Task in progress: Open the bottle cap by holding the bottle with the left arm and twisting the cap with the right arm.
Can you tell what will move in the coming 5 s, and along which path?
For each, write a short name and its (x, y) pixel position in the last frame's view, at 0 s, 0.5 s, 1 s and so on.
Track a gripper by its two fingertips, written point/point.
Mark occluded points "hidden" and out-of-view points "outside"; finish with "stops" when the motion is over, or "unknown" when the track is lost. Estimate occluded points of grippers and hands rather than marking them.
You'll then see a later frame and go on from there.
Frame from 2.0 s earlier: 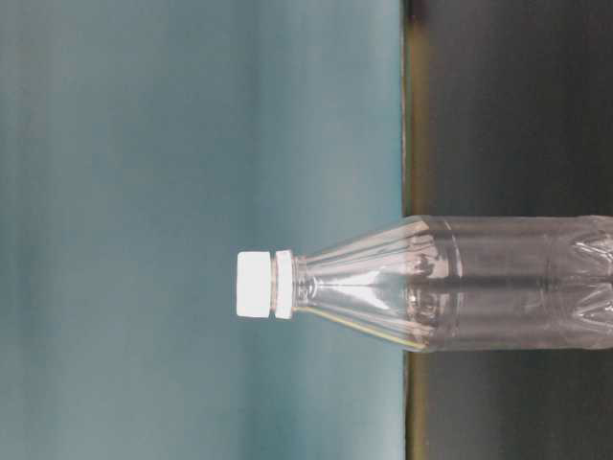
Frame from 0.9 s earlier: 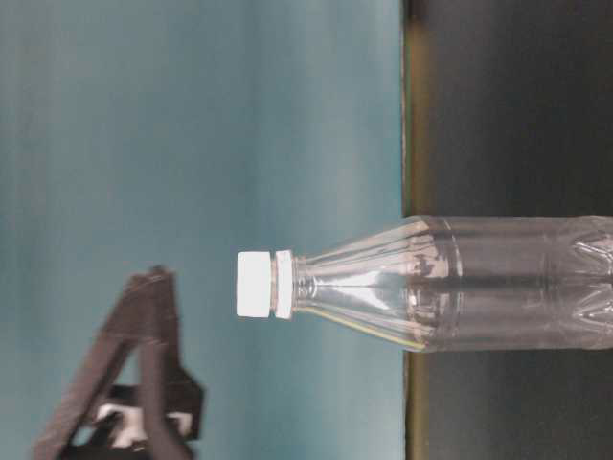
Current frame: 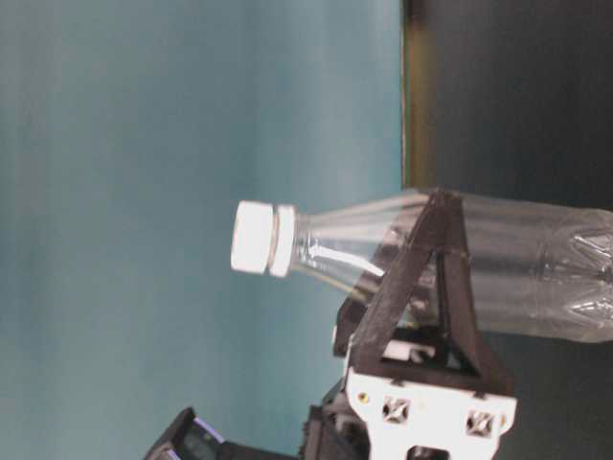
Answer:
clear plastic bottle: (448, 262) (448, 303) (449, 296) (450, 299) (450, 302) (450, 306) stops
white bottle cap: (252, 237) (250, 322) (252, 298) (254, 300) (254, 304) (253, 309) (253, 312) (254, 306) (253, 305) (253, 308) (253, 312)
left gripper: outside outside outside (186, 26)/(211, 19) (201, 126)/(226, 92) (219, 250)/(245, 182) (238, 350)/(262, 260) (252, 332)/(264, 278) (255, 311)/(253, 297) (260, 296)/(247, 319) (264, 294)/(247, 326)
right gripper: (445, 192)/(406, 220) (611, 238)/(550, 275) (611, 264)/(542, 285) (611, 276)/(543, 287) (611, 280)/(543, 289) stops

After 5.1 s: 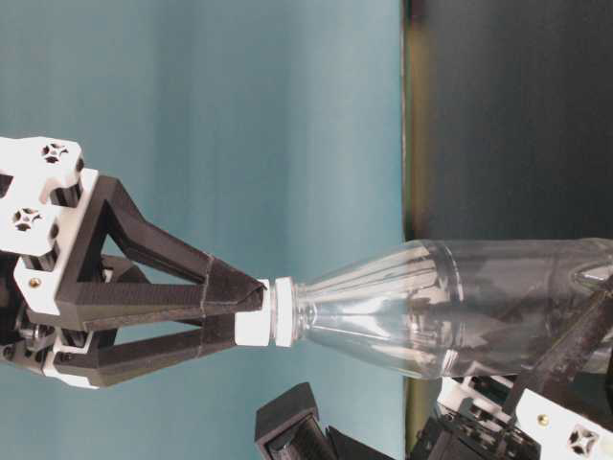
left gripper: (264, 294)/(247, 327) (266, 292)/(254, 342) (165, 343)/(187, 314) (159, 363)/(183, 274) (232, 356)/(244, 259) (260, 338)/(266, 268) (264, 317)/(266, 284) (266, 303)/(258, 307) (274, 285)/(255, 319) (283, 283)/(257, 320) (283, 279)/(257, 315)

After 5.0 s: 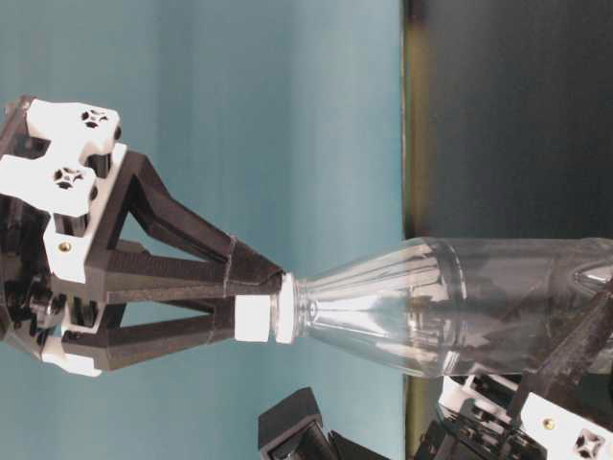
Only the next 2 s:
left gripper: (283, 281)/(257, 316) (307, 208)/(278, 260) (168, 143)/(164, 176) (121, 78)/(132, 116) (56, 46)/(84, 85)

